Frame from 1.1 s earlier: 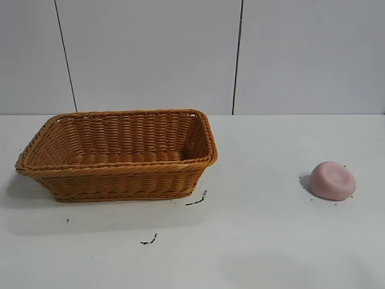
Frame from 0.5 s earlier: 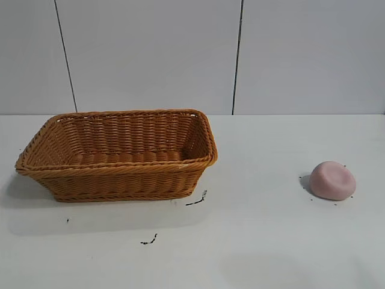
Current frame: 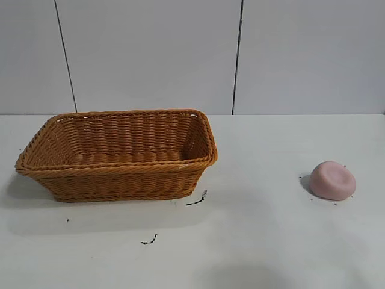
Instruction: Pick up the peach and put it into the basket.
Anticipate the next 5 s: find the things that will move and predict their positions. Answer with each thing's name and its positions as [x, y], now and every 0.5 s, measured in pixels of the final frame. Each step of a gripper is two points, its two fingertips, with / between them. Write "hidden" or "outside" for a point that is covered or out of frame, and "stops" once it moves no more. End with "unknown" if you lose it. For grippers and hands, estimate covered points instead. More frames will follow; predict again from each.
pink peach: [333, 181] [333, 181] [333, 181] [333, 181] [333, 181] [334, 170] [340, 115] [298, 63] [178, 64] [147, 144] [141, 160]
black robot gripper: outside outside outside [308, 178]/[365, 173] [307, 184]/[362, 180] [310, 179]/[359, 175] [329, 123]/[357, 114] [294, 71]/[308, 60] [176, 73]/[186, 62] [143, 147]/[160, 134] [132, 123]/[181, 108]

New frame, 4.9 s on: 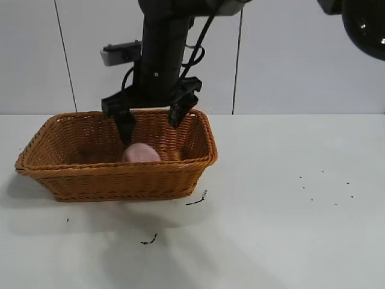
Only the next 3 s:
black robot gripper: [126, 144]/[174, 127] [170, 71]/[221, 64] [282, 58]/[332, 57] [307, 53]/[362, 54] outside outside outside

